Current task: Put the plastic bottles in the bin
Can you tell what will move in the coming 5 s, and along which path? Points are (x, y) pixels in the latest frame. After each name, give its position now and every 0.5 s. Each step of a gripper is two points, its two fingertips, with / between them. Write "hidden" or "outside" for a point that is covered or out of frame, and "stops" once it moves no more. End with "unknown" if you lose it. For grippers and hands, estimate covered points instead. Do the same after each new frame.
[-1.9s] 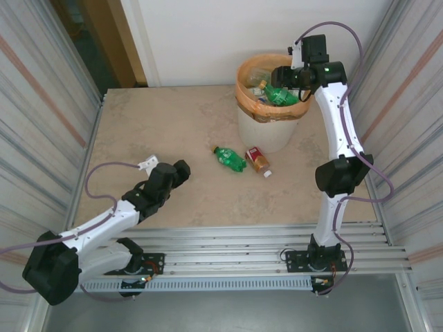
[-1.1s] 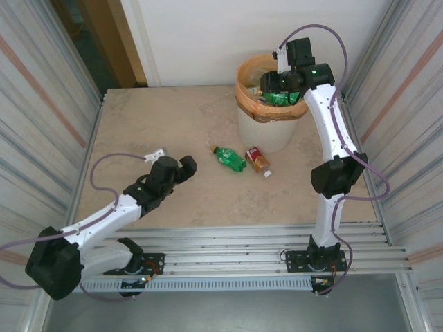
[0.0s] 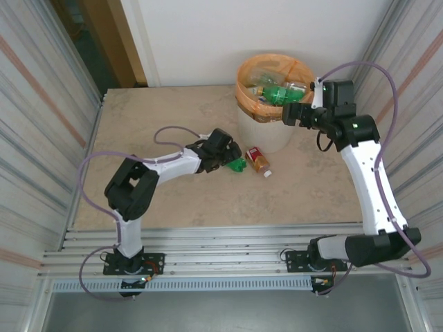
green soda bottle: (230, 158) (230, 158) (226, 161) (224, 163) (216, 168) (213, 163) (224, 153) (231, 147) (233, 148) (244, 129) (269, 73)
robot's left gripper: (216, 163)/(235, 153) (218, 161)/(238, 153) (215, 165)/(234, 159) (214, 165)/(230, 160) (205, 168)/(220, 165) (202, 157)/(218, 157) (218, 143)/(234, 150) (226, 142)/(241, 151) (228, 143)/(244, 153) (214, 132)/(239, 148) (202, 133)/(228, 145)
robot's right gripper: (289, 112)/(316, 113) (293, 117)/(321, 119) (292, 119)/(320, 122) (292, 118)/(320, 121) (291, 116)/(318, 120) (278, 113)/(301, 118) (237, 124)/(255, 127) (226, 131)/(237, 133) (228, 130)/(234, 130) (244, 106)/(250, 107) (279, 48)/(285, 50)

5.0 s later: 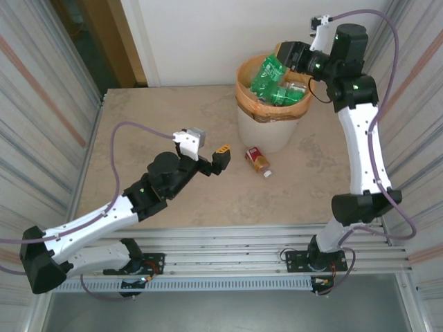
green soda bottle: (269, 73) (269, 74) (264, 80) (263, 81) (262, 83) (259, 83) stops
robot's left gripper: (201, 133)/(227, 145) (195, 134)/(221, 143) (196, 135)/(222, 143) (197, 136)/(223, 144) (197, 137)/(222, 144) (197, 137)/(223, 144) (199, 139)/(224, 145) (199, 140)/(224, 145) (179, 151)/(203, 146) (173, 158)/(195, 150) (172, 159)/(194, 151)
robot's right gripper: (279, 48)/(285, 50) (276, 51)/(282, 54) (267, 61)/(273, 63) (269, 64)/(281, 69) (265, 69)/(277, 72) (258, 68)/(265, 69) (265, 61)/(278, 64) (261, 74)/(278, 75) (257, 153)/(282, 146) (255, 169)/(278, 164) (250, 162)/(268, 158)

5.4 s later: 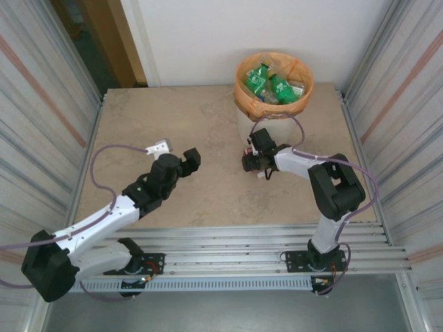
tea bottle with red label: (255, 161) (249, 163) (233, 182) (264, 124) (289, 77) (299, 62) (296, 66) (293, 70) stops
robot's left gripper: (172, 160)/(194, 152) (172, 160)/(194, 152) (171, 160)/(193, 152) (169, 162)/(191, 152) (168, 162)/(190, 152) (167, 162)/(189, 152) (166, 163)/(188, 153) stops
robot's right gripper: (248, 163)/(262, 159) (244, 166)/(256, 162) (229, 185)/(240, 179) (237, 133)/(250, 126) (283, 78)/(297, 72) (289, 62)/(303, 57) (287, 70)/(299, 65) (284, 71)/(301, 63) (290, 61)/(301, 58) (285, 62)/(294, 60) (278, 55)/(300, 51)

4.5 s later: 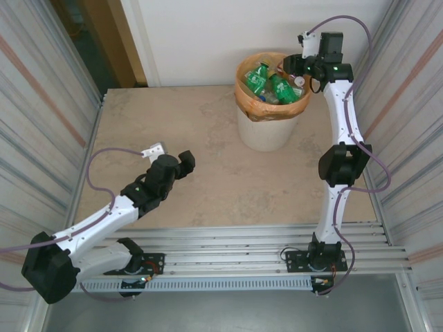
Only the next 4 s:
robot's left gripper: (165, 164)/(187, 155) (163, 164)/(185, 154) (138, 167)/(163, 157) (119, 168)/(146, 162) (117, 166)/(144, 163) (125, 165)/(150, 164) (137, 161)/(160, 163) (137, 151)/(160, 154) (138, 152)/(160, 155)
robot's right gripper: (285, 62)/(294, 60) (279, 55)/(301, 50) (298, 94)/(326, 94) (306, 151)/(332, 157) (302, 160)/(327, 166) (305, 157)/(329, 164) (302, 155)/(325, 160) (295, 156)/(317, 158) (293, 153)/(315, 155)

